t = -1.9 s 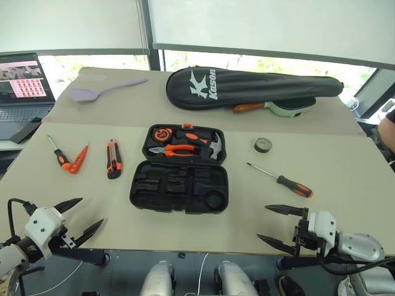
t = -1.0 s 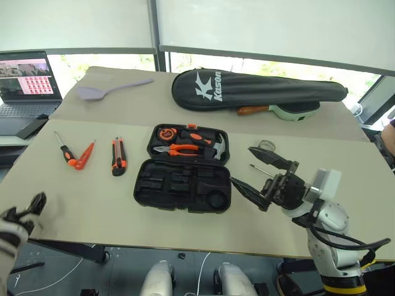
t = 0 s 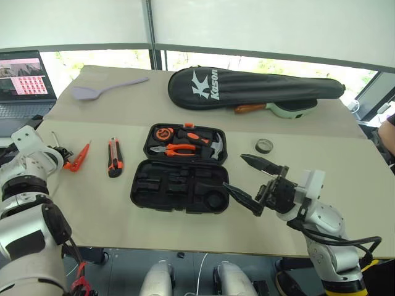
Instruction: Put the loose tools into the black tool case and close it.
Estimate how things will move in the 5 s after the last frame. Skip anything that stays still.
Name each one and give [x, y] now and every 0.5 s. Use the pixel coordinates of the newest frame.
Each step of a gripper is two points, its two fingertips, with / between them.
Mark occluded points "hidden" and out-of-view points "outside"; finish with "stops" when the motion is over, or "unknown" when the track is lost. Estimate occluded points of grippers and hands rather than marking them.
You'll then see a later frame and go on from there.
black and orange flathead screwdriver: [62, 154] [44, 137] [148, 155] [159, 160] [170, 166] [174, 168] [174, 169] [171, 169] stops
black and orange Phillips screwdriver: [286, 183] [286, 183] [286, 183] [286, 183] [286, 183] [286, 183] [286, 183] [286, 183] [286, 183] [286, 183] [270, 171]
left gripper: [59, 150]/[72, 154] [44, 136]/[51, 142] [148, 157]/[143, 161] [157, 160]/[153, 165] [166, 163]/[164, 168] [175, 163]/[174, 168] [172, 166]/[171, 174] [152, 171]/[154, 189] [133, 176]/[137, 204] [151, 176]/[154, 206] [151, 176]/[156, 205]
right gripper: [240, 155]/[223, 183] [242, 163]/[225, 192] [262, 165]/[246, 197] [263, 169]/[250, 201] [265, 172]/[254, 204] [266, 175]/[256, 205] [279, 181]/[266, 208] [312, 192]/[294, 214] [346, 202]/[322, 221] [310, 182]/[298, 195] [282, 169]/[277, 181]

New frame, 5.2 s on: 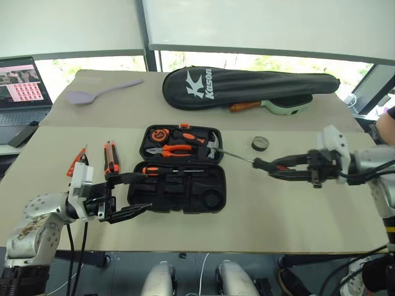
black and orange Phillips screwdriver: [259, 163] [217, 169] [199, 175] [192, 178] [191, 178] [189, 178] [189, 178] [190, 178] [194, 179] stops
left gripper: [147, 176]/[152, 204] [140, 176]/[147, 202] [134, 175]/[145, 201] [130, 178]/[143, 204] [127, 181]/[138, 207] [123, 182]/[134, 208] [122, 184]/[133, 210] [117, 184]/[129, 209] [83, 192]/[98, 209] [28, 221]/[33, 220] [72, 155]/[76, 158]
right gripper: [271, 162]/[268, 175] [229, 163]/[229, 178] [211, 165]/[211, 183] [197, 170]/[196, 184] [185, 180]/[184, 183] [183, 176]/[183, 179] [183, 172]/[182, 175] [186, 174]/[186, 177] [211, 163]/[210, 171] [251, 162]/[239, 188] [225, 132]/[212, 163]

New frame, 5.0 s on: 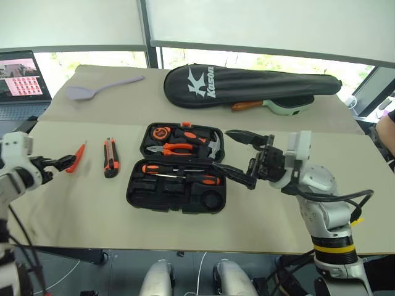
orange voltage tester pen: [78, 160] [78, 156] [89, 150] [152, 160] [164, 182] [160, 179] stops
left gripper: [72, 155]/[76, 158] [80, 156]/[83, 160] [86, 153]/[90, 157] [143, 158]/[142, 166] [158, 180]/[157, 187] [155, 178]/[155, 185] [158, 178]/[157, 184] [162, 178]/[161, 180] [168, 177]/[167, 180] [165, 172]/[162, 175] [83, 167]/[101, 176]
right gripper: [225, 132]/[212, 163] [224, 137]/[211, 167] [235, 148]/[224, 178] [255, 165]/[245, 193] [266, 182]/[255, 207] [262, 182]/[252, 209] [256, 181]/[247, 209] [258, 187]/[249, 214] [258, 182]/[248, 207] [260, 173]/[249, 199] [261, 161]/[247, 190]

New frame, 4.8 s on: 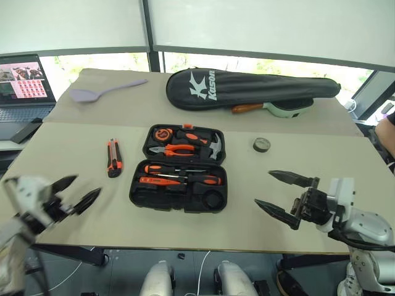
orange and black utility knife: [114, 159] [114, 159] [114, 159] [115, 157] [159, 176] [168, 196] [168, 197] [169, 198] stops
left gripper: [78, 176]/[101, 188] [92, 154]/[102, 158] [115, 156]/[122, 158] [118, 156]/[124, 158] [160, 171]/[158, 186] [164, 191]/[162, 204] [166, 191]/[164, 205] [170, 193]/[169, 203] [175, 194]/[174, 200] [170, 192]/[170, 198] [132, 177]/[138, 194]
right gripper: [268, 172]/[254, 199] [251, 145]/[236, 177] [235, 132]/[221, 167] [235, 141]/[224, 174] [247, 180]/[244, 213] [255, 192]/[251, 225] [252, 189]/[249, 223] [252, 186]/[247, 219] [251, 184]/[244, 215] [259, 186]/[250, 214] [300, 201]/[282, 224]

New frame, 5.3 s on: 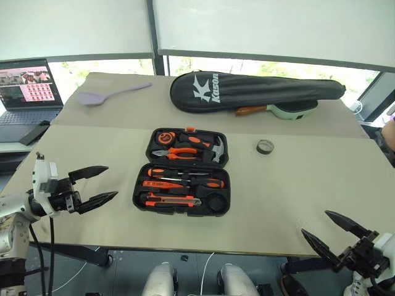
black and orange flathead screwdriver: [172, 173] [169, 173] [169, 173] [169, 173] [169, 173] [169, 173] [169, 173] [170, 172] [174, 178] [178, 186] [178, 186]
black and orange Phillips screwdriver: [197, 182] [196, 182] [196, 182] [196, 182] [196, 182] [196, 182] [196, 182] [197, 182] [202, 187] [207, 196] [207, 196]
orange voltage tester pen: [164, 184] [160, 184] [160, 184] [160, 184] [160, 184] [160, 184] [160, 184] [161, 184] [166, 191] [170, 200] [170, 200]
orange and black utility knife: [170, 200] [167, 200] [167, 200] [167, 200] [167, 200] [167, 200] [167, 200] [168, 201] [173, 208] [178, 218] [178, 218]
roll of black tape: [264, 145] [264, 145] [264, 145] [243, 148] [225, 170] [217, 199] [215, 202] [216, 202] [222, 210] [229, 220] [229, 220]
black tool case: [184, 173] [182, 173] [182, 173] [182, 173] [182, 173] [182, 173] [182, 173] [183, 173] [187, 178] [193, 186] [193, 186]
left gripper: [109, 167]/[118, 192] [148, 152]/[154, 171] [161, 148]/[170, 167] [146, 165]/[154, 188] [139, 179]/[143, 207] [140, 182]/[145, 211] [135, 165]/[143, 184] [128, 159]/[130, 161] [148, 166]/[149, 169] [144, 168]/[151, 173] [142, 160]/[153, 166]
right gripper: [325, 211]/[301, 229] [290, 156]/[272, 172] [265, 140]/[255, 153] [239, 149]/[236, 156] [223, 174]/[221, 180] [217, 201]/[215, 212] [217, 190]/[220, 204] [229, 167]/[228, 170] [226, 171]/[225, 174] [242, 173]/[236, 179] [248, 163]/[237, 171]

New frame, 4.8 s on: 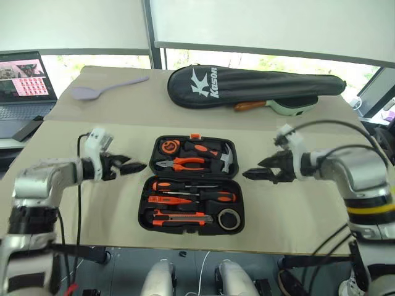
black and orange flathead screwdriver: [178, 186] [178, 186] [178, 186] [173, 175] hidden hidden hidden hidden hidden hidden hidden
black and orange Phillips screwdriver: [207, 196] [207, 196] [207, 195] [202, 187] hidden hidden hidden hidden hidden hidden hidden
orange voltage tester pen: [170, 200] [170, 200] [170, 199] [164, 189] hidden hidden hidden hidden hidden hidden hidden
orange and black utility knife: [178, 218] [178, 218] [178, 216] [171, 208] hidden hidden hidden hidden hidden hidden hidden
roll of black tape: [229, 220] [229, 220] [228, 218] [220, 213] hidden hidden hidden hidden hidden hidden hidden
black tool case: [193, 186] [193, 186] [193, 185] [189, 163] [188, 180] [188, 194] [187, 199] [185, 182] [185, 178] stops
left gripper: [131, 158]/[147, 166] [159, 162]/[161, 165] [156, 158]/[157, 162] [146, 140]/[147, 143] [144, 151]/[146, 154] [146, 156]/[148, 158] [149, 163]/[151, 166] [145, 178]/[145, 181] [142, 156]/[143, 159] [166, 152]/[167, 154] [180, 153]/[181, 155]
right gripper: [258, 163]/[242, 174] [233, 162]/[230, 166] [234, 161]/[230, 165] [238, 152]/[237, 155] [241, 186]/[240, 189] [245, 220]/[244, 224] [237, 231]/[237, 233] [224, 188]/[223, 190] [228, 196]/[227, 198] [219, 201]/[218, 203] [212, 201]/[211, 203]

